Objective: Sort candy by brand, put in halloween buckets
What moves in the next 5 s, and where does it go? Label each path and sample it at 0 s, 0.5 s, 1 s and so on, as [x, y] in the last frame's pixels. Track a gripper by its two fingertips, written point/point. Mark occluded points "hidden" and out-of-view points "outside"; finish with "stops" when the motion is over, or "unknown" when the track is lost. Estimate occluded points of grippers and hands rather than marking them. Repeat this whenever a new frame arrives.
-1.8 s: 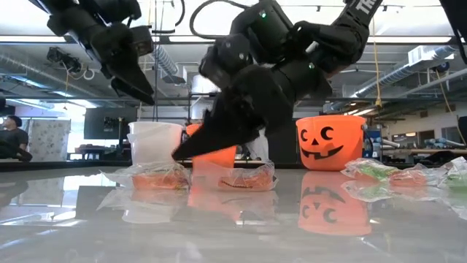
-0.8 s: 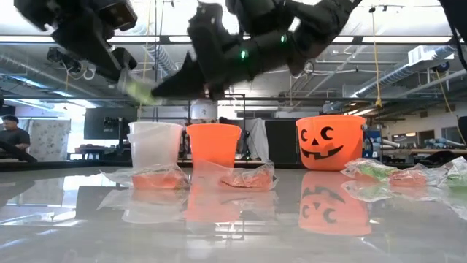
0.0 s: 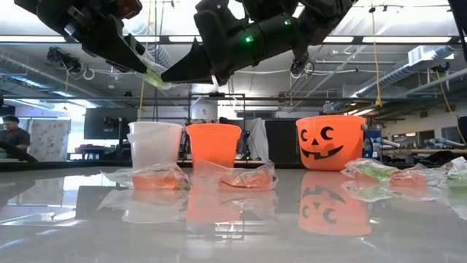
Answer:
green candy in clear wrapper: [152, 75] [158, 85] [146, 104] hidden hidden hidden hidden hidden hidden hidden hidden
orange candy in clear wrapper: [153, 178] [153, 178] [153, 178] [157, 177] [173, 163] [171, 109] [170, 76] [166, 87] [159, 102] hidden hidden
orange candy in clear wrapper: [239, 178] [239, 178] [239, 178] [242, 178] [255, 179] [256, 179] [257, 178] [257, 178] [257, 178] [244, 163] [213, 124]
robot's left gripper: [149, 74]/[145, 71] [152, 82]/[152, 82] [141, 102]/[144, 102] [153, 96]/[157, 90] [148, 95]/[142, 88] [160, 81]/[150, 71] [171, 77]/[166, 72] [169, 78]/[171, 78] [148, 104]/[154, 104] [162, 103]/[168, 99] [173, 90]/[172, 79]
robot's right gripper: [164, 78]/[165, 79] [182, 115]/[189, 121] [180, 107]/[185, 116] [158, 154]/[163, 158] [176, 164]/[177, 163] [175, 87]/[176, 87] [170, 72]/[170, 72] [194, 125]/[202, 129] [220, 135]/[230, 142] [260, 190]/[265, 192] [201, 126]/[201, 126]

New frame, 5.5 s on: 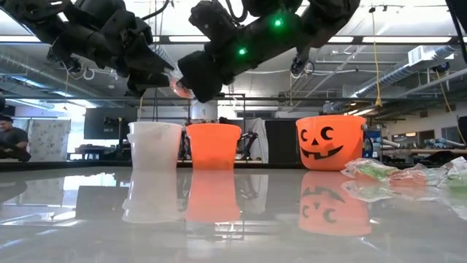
orange candy in clear wrapper: [181, 85] [181, 83] [180, 80] [177, 76] [176, 75] [175, 74] hidden hidden hidden hidden hidden
robot's left gripper: [175, 84]/[174, 71] [178, 78]/[175, 65] [181, 69]/[180, 63] [179, 64]/[179, 64] [184, 61]/[183, 54] [182, 69]/[183, 59] [184, 58]/[184, 57] [170, 88]/[170, 88] [152, 112]/[159, 111] [169, 107]/[174, 103] [178, 90]/[180, 85]
robot's right gripper: [179, 86]/[180, 85] [182, 86]/[183, 85] [180, 80]/[180, 80] [176, 71]/[178, 70] [184, 72]/[184, 72] [184, 66]/[184, 66] [183, 60]/[184, 59] [191, 99]/[199, 98] [214, 117]/[221, 116] [301, 125]/[304, 123] [363, 132]/[364, 129]

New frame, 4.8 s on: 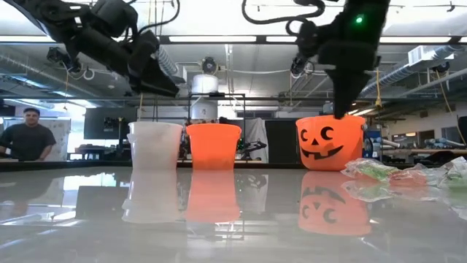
pinkish-red candy in clear wrapper: [363, 169] [363, 169] [328, 147] [274, 110] [223, 92] [200, 82] [194, 77] [191, 73] [182, 118] [174, 164] [174, 164]
robot's left gripper: [176, 96]/[179, 91] [178, 89]/[179, 83] [178, 88]/[179, 82] [181, 84]/[182, 77] [187, 68]/[183, 58] [190, 75]/[183, 69] [194, 70]/[188, 65] [192, 69]/[192, 69] [180, 80]/[180, 80] [157, 100]/[161, 100] [178, 93]/[175, 89]
robot's right gripper: [338, 119]/[340, 117] [385, 158]/[384, 152] [377, 178]/[377, 177] [287, 120]/[287, 120] [227, 91]/[227, 91] [194, 85]/[194, 85] [195, 80]/[195, 80] [194, 78]/[195, 78] [204, 95]/[208, 97] [205, 97]/[206, 97] [242, 124]/[243, 124]

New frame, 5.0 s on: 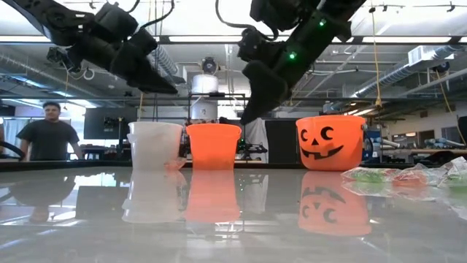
pinkish-red candy in clear wrapper: [174, 164] [174, 164] [174, 164] [173, 164] [171, 163] [169, 163] [166, 164] stops
white plastic bucket: [155, 145] [156, 145] [157, 144] [154, 144] [146, 145] [138, 145] [123, 144] [106, 142] [99, 141] stops
robot's left gripper: [178, 93]/[175, 89] [176, 137]/[175, 141] [182, 151]/[183, 157] [189, 155]/[185, 162] [178, 152]/[177, 159] [175, 154]/[175, 160] [177, 155]/[177, 160] [169, 170]/[168, 175] [167, 165]/[167, 168] [174, 142]/[174, 143] [169, 161]/[172, 165]
robot's right gripper: [242, 124]/[243, 124] [244, 123]/[245, 123] [244, 123]/[245, 123] [249, 127]/[249, 126] [249, 127]/[250, 127] stops

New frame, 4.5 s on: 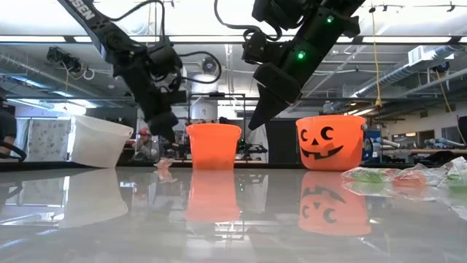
pinkish-red candy in clear wrapper: [163, 164] [164, 163] [165, 163] [163, 140] [134, 119] hidden hidden hidden hidden hidden hidden
white plastic bucket: [99, 141] [99, 141] [99, 141] [99, 141] [99, 141] [99, 141] [99, 141] [102, 141] [113, 143] [119, 144] [119, 144]
robot's left gripper: [174, 142]/[174, 143] [169, 161]/[172, 165] [166, 166]/[166, 166] [171, 133]/[171, 133] [132, 97]/[132, 97] [119, 102]/[120, 102] [118, 106]/[119, 107] [117, 127]/[119, 128] [142, 128]/[143, 128] [151, 101]/[151, 100] [174, 73]/[172, 66]
robot's right gripper: [252, 128]/[252, 128] [252, 129]/[252, 129] [253, 130]/[253, 129] [254, 131]/[255, 130] [254, 130]/[254, 130] [253, 130]/[253, 130] [250, 128]/[251, 128] [250, 127]/[250, 127] [250, 127]/[250, 127] [292, 120]/[293, 121] [358, 139]/[360, 140]

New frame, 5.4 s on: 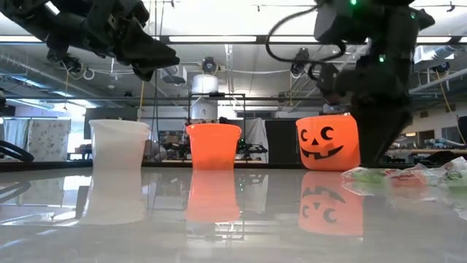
green candy in clear wrapper: [369, 175] [316, 143] [241, 83] [232, 56] [227, 35] [223, 32] [189, 64] [150, 102] hidden hidden hidden
robot's left gripper: [179, 61]/[176, 54] [181, 78]/[177, 72] [200, 78]/[199, 70] [210, 59]/[207, 41] [220, 31]/[219, 14] [230, 28]/[229, 19] [196, 66]/[197, 65] [139, 110]/[145, 110] [144, 114]/[152, 115] [183, 84]/[175, 78] [187, 78]/[180, 73]
robot's right gripper: [366, 164]/[371, 166] [323, 164]/[323, 164] [237, 76]/[238, 76] [231, 50]/[231, 50] [227, 27]/[227, 27] [226, 18]/[226, 19] [253, 25]/[258, 31] [258, 36]/[264, 42] [278, 79]/[282, 84] [354, 121]/[350, 125] [434, 170]/[425, 172]

